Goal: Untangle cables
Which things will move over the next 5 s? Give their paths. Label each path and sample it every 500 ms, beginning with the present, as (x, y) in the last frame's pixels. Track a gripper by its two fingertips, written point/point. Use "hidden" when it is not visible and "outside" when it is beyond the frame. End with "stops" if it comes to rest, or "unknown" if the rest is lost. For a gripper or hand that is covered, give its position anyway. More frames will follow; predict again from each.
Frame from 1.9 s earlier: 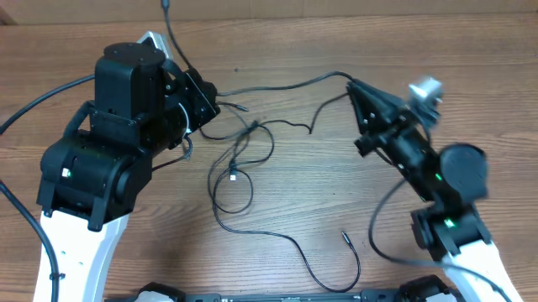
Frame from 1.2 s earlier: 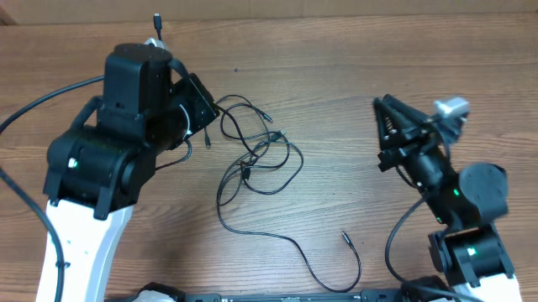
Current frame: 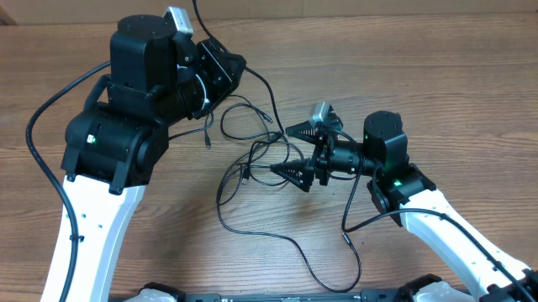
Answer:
thick black USB cable: (262, 87) (264, 87) (266, 87) (272, 86) (279, 85) (286, 84) (289, 85) (293, 87) (292, 91) (287, 98) (292, 102)
robot's left gripper: (242, 62)/(243, 61) (246, 63)/(246, 63) (246, 64)/(246, 64) (246, 64)/(247, 64) (255, 51)/(255, 51) (266, 47)/(266, 46) (277, 51)/(277, 51) (285, 57)/(285, 56) (281, 53)/(281, 53) (227, 50)/(227, 50) (181, 106)/(187, 84)
robot's right gripper: (273, 165)/(286, 131) (273, 162)/(288, 130) (273, 163)/(288, 131) (269, 163)/(284, 131) (258, 156)/(276, 126) (257, 146)/(277, 117) (257, 133)/(278, 105) (270, 113)/(271, 111) (271, 117)/(271, 117) (289, 120)/(289, 120) (304, 119)/(304, 119)

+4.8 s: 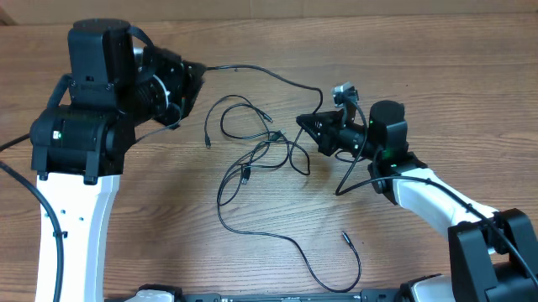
thick black USB cable: (290, 99) (296, 107) (308, 112) (342, 106) (358, 100) (369, 95) (378, 91) (378, 91) (373, 97) (368, 96) (359, 92)
long thin black cable: (271, 218) (272, 219) (277, 219) (300, 217) (305, 216) (305, 215) (306, 215) (306, 215) (300, 226) (292, 223) (285, 221)
short thin black cable: (242, 129) (245, 131) (256, 137) (298, 158) (311, 162) (316, 162) (320, 161) (325, 163) (318, 179) (316, 171) (316, 163)
robot's left gripper: (200, 79)/(202, 68) (166, 141)/(183, 104) (161, 161)/(194, 122) (166, 165)/(200, 129) (205, 169)/(241, 133) (250, 165)/(281, 125) (282, 172)/(312, 137) (307, 196)/(338, 173) (256, 200)/(288, 194) (200, 174)/(223, 167) (236, 161)/(245, 158)
robot's right gripper: (300, 118)/(300, 118) (309, 115)/(309, 115) (351, 93)/(351, 93) (384, 84)/(384, 84) (380, 71)/(380, 71) (411, 61)/(411, 61) (437, 56)/(437, 56) (433, 53)/(433, 53) (429, 51)/(429, 51) (420, 47)/(420, 47) (399, 38)/(399, 38)

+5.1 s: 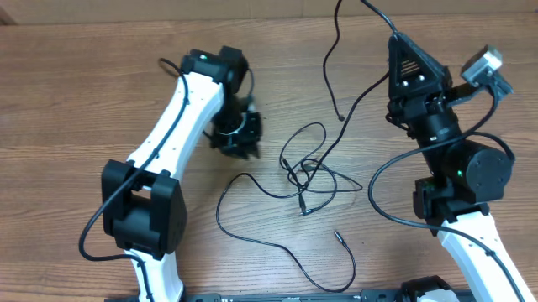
thick black USB cable: (356, 91) (358, 89) (358, 89) (358, 91) (360, 91) (368, 91) (389, 85) (395, 80) (400, 77) (398, 77) (395, 79)
long thin black cable: (284, 221) (284, 221) (284, 221) (284, 222) (286, 222) (294, 221) (295, 220) (299, 217) (301, 215) (298, 213) (282, 208)
short thin black cable: (316, 163) (317, 162) (317, 162) (319, 163) (321, 164) (326, 166) (327, 165) (330, 162) (334, 158) (333, 156) (328, 149)
robot's left gripper: (253, 158)/(262, 156) (282, 152)/(291, 154) (276, 136)/(304, 156) (302, 129)/(322, 156) (323, 134)/(337, 168) (329, 140)/(342, 178) (347, 135)/(357, 174) (357, 129)/(365, 171) (359, 122)/(367, 164) (339, 130)/(353, 165) (299, 154)/(319, 181)
robot's right gripper: (395, 37)/(395, 37) (396, 33)/(396, 33) (395, 33)/(395, 33) (390, 35)/(390, 35) (390, 35)/(390, 35) (402, 32)/(402, 32) (433, 25)/(433, 25) (451, 20)/(451, 20) (459, 20)/(459, 20) stops

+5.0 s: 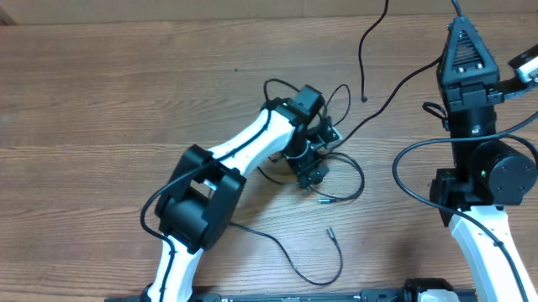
thick black USB cable: (395, 79) (417, 75) (475, 84) (457, 78) (454, 75) (435, 46) (439, 55) (425, 52) (411, 49) (450, 69) (476, 85)
long thin black cable: (282, 208) (266, 203) stops
short thin black cable: (328, 149) (309, 144) stops
robot's left gripper: (299, 154)/(319, 181) (273, 145)/(296, 167) (275, 145)/(297, 169) (272, 112)/(297, 143) (276, 112)/(304, 139) stops
robot's right gripper: (461, 20)/(461, 20) (501, 17)/(501, 17) outside (532, 28)/(532, 28) outside outside outside outside outside (526, 2)/(526, 2) outside

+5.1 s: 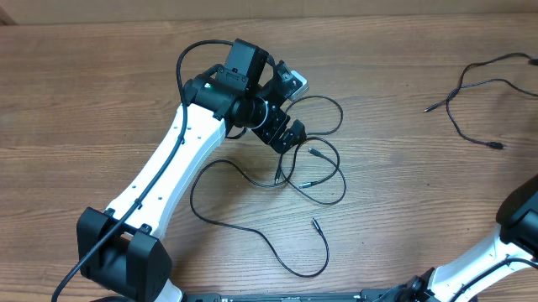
thick black USB cable: (481, 88) (481, 88) (481, 88) (481, 88) (481, 88) (481, 88) (481, 87) (479, 75) (479, 67) (479, 58) (479, 55)
robot's right gripper: outside (509, 64)/(534, 94) (480, 105)/(515, 129) (442, 130)/(482, 144) (435, 140)/(473, 155) (436, 134)/(473, 148) (437, 126)/(474, 140) (440, 108)/(476, 121) (439, 82)/(472, 96) (415, 80)/(441, 95) (431, 81)/(465, 97)

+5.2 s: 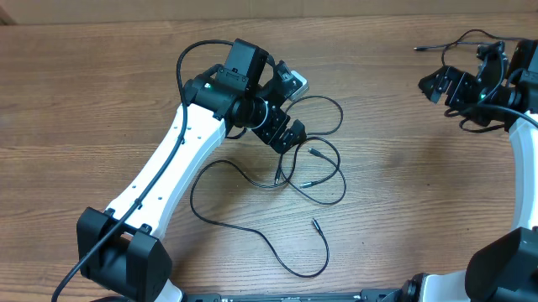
robot's left gripper: (276, 112)/(305, 138) (276, 112)/(305, 138) (243, 113)/(274, 133) (203, 104)/(237, 117) (182, 104)/(219, 114) stops
robot's right gripper: (421, 86)/(454, 101) (401, 95)/(427, 113) (365, 108)/(394, 121) (317, 129)/(352, 135) (281, 162)/(316, 146) (256, 174)/(282, 148) (250, 182)/(272, 157) (243, 194)/(262, 168) (247, 198)/(264, 175) (257, 188)/(257, 188) (266, 182)/(266, 182)

